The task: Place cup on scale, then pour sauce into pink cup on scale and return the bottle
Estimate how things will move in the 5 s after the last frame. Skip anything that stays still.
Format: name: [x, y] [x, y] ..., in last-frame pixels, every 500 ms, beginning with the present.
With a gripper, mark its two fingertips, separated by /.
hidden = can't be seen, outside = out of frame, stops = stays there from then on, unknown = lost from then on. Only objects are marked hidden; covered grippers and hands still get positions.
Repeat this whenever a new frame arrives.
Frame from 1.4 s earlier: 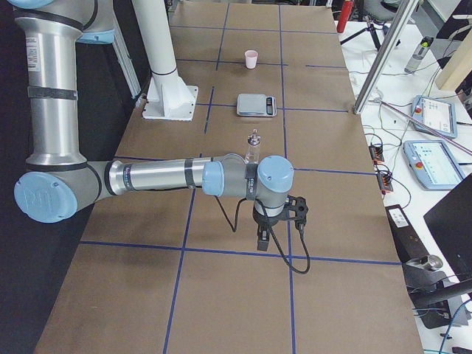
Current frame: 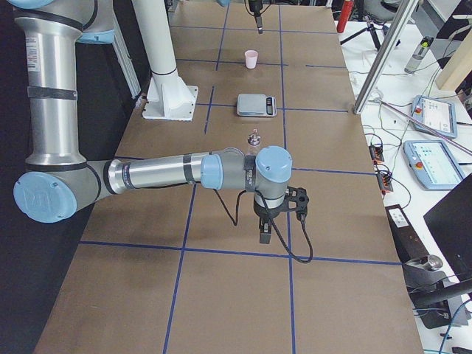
pink cup: [251, 59] [251, 59] [251, 59] [251, 59] [250, 58] [249, 57] [251, 61] [257, 69] [262, 77] [261, 85] [257, 92]
robot's left gripper: [259, 29]/[261, 35] [254, 39]/[256, 46] [252, 43]/[254, 51] [251, 47]/[252, 55] [249, 51]/[250, 58] [249, 56]/[249, 57] [249, 50]/[249, 50] [253, 53]/[253, 53] [260, 70]/[260, 70] [256, 85]/[256, 85] [253, 89]/[253, 90]
robot's right gripper: [264, 214]/[264, 239] [265, 213]/[264, 239] [265, 213]/[264, 239] [265, 213]/[264, 238] [265, 212]/[264, 238] [265, 213]/[264, 238] [266, 211]/[265, 237] [267, 209]/[265, 234] [270, 205]/[269, 229] [272, 198]/[272, 223] [271, 183]/[270, 207]

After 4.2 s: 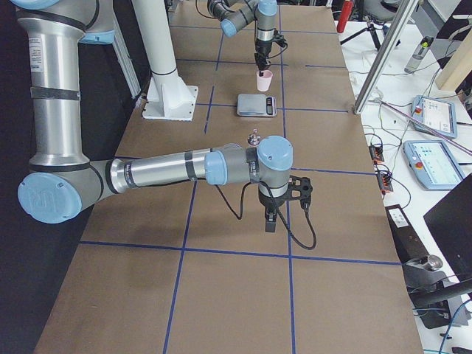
pink cup: [264, 80] [260, 88] [257, 93] hidden hidden [257, 94] stops
robot's left gripper: [260, 77]/[260, 77] [254, 88]/[254, 88] [253, 90]/[253, 90] [253, 90]/[254, 91] [251, 82]/[256, 88] [252, 70]/[258, 76] [252, 57]/[258, 63] [252, 48]/[256, 55] [252, 44]/[254, 51] [256, 32]/[255, 39] [265, 14]/[262, 23]
robot's right gripper: [271, 203]/[270, 228] [272, 193]/[271, 218] [269, 176]/[269, 200] [266, 160]/[266, 184] [261, 136]/[260, 158] [247, 112]/[243, 131] [241, 106]/[234, 122] [232, 111]/[228, 127] [232, 124]/[230, 141] [236, 136]/[235, 152] [237, 142]/[237, 157]

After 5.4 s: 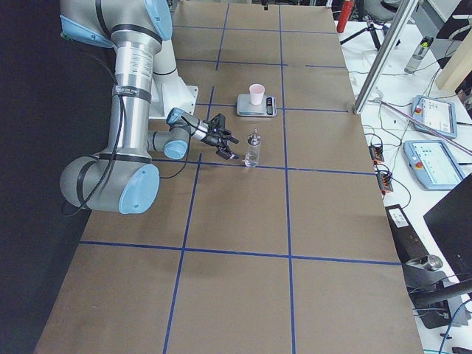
clear glass sauce bottle: [252, 150] [252, 150] [252, 150] [252, 150] [254, 148] [256, 143] [260, 138] [267, 128] [274, 118] [278, 110] [274, 106]
robot's left gripper: [271, 2]/[266, 11] outside/[268, 8] outside/[269, 7] outside/[269, 7] outside/[269, 7] outside/[269, 7] outside/[269, 7] outside/[270, 6] outside outside outside
robot's right gripper: [239, 143]/[239, 158] [246, 145]/[247, 158] [252, 149]/[252, 161] [254, 147]/[254, 160] [256, 146]/[256, 159] [257, 145]/[258, 157] [264, 135]/[265, 145] [274, 124]/[277, 133] [279, 116]/[284, 122] [282, 111]/[288, 113] [278, 109]/[283, 107]

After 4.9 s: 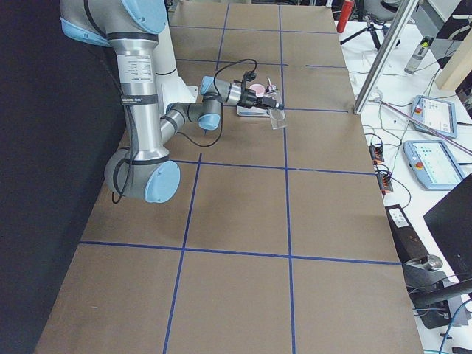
clear glass sauce bottle: [275, 107] [269, 104] [265, 101] [266, 100] [267, 98] [269, 95] [270, 93] stops
robot's right gripper: [279, 109]/[284, 108] [271, 104]/[275, 99] [269, 105]/[272, 98] [271, 102]/[273, 92] [272, 102]/[274, 91] [274, 98]/[275, 86] [276, 95]/[277, 82] stops

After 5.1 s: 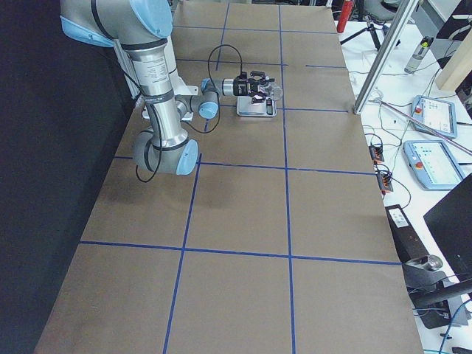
clear glass sauce bottle: [270, 90] [269, 94] [269, 98] [267, 101] [267, 101] [268, 103] [272, 110] [273, 122] [272, 138] [268, 148] [265, 148]
robot's right gripper: [275, 95]/[275, 82] [274, 98]/[275, 86] [273, 100]/[274, 91] [271, 102]/[273, 97] [271, 102]/[272, 101] [272, 101]/[274, 104] [276, 107]/[278, 113] [279, 119]/[280, 127] [276, 137]/[278, 146] [272, 147]/[272, 156] [271, 146]/[270, 156]

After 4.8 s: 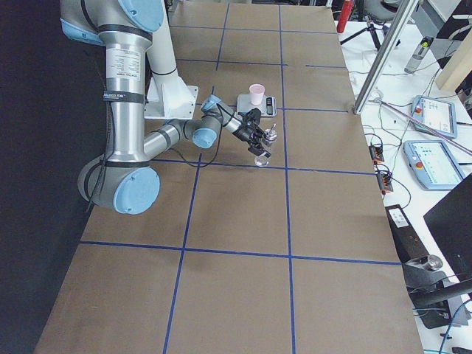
clear glass sauce bottle: [265, 148] [264, 149] [263, 150] [262, 150] [262, 151] [261, 151] [260, 152] stops
robot's right gripper: [271, 146]/[270, 156] [270, 145]/[269, 155] [268, 149]/[266, 159] [267, 150]/[265, 160] [267, 150]/[265, 160] [266, 150]/[264, 160] [266, 150]/[264, 160] [265, 150]/[264, 160] [265, 148]/[263, 161] [264, 146]/[261, 160] [260, 148]/[257, 161]

